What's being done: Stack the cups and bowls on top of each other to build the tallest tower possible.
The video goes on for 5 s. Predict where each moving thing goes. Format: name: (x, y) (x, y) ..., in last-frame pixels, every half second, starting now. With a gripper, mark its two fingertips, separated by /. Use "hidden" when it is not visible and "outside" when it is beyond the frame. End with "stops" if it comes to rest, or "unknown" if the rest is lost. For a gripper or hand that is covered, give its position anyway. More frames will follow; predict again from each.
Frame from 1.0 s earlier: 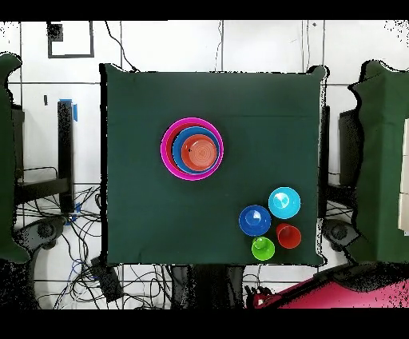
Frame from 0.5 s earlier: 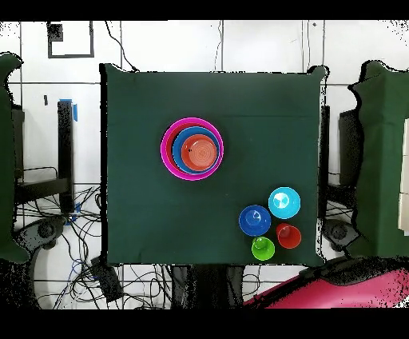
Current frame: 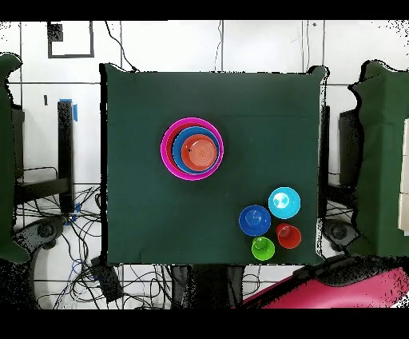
gripper: (261, 297)/(272, 297) (261, 294)/(272, 295) (259, 286)/(269, 287) (259, 277)/(269, 277) (259, 276)/(270, 276) (258, 276)/(268, 274) (264, 265)/(274, 262) (266, 260)/(276, 259) (267, 259)/(276, 257) (268, 263)/(278, 261) (271, 265)/(281, 264)

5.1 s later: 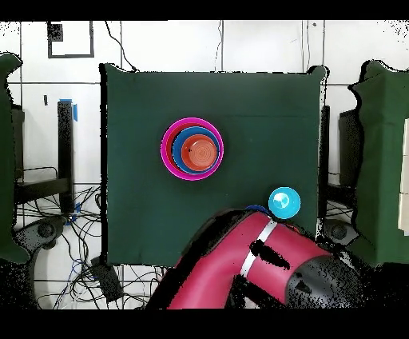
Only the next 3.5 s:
gripper: (270, 266)/(281, 265) (273, 261)/(284, 261) (273, 262)/(284, 261) (274, 263)/(286, 262) (278, 264)/(290, 263) (281, 265)/(293, 265) (286, 269)/(297, 270) (290, 276)/(301, 278)

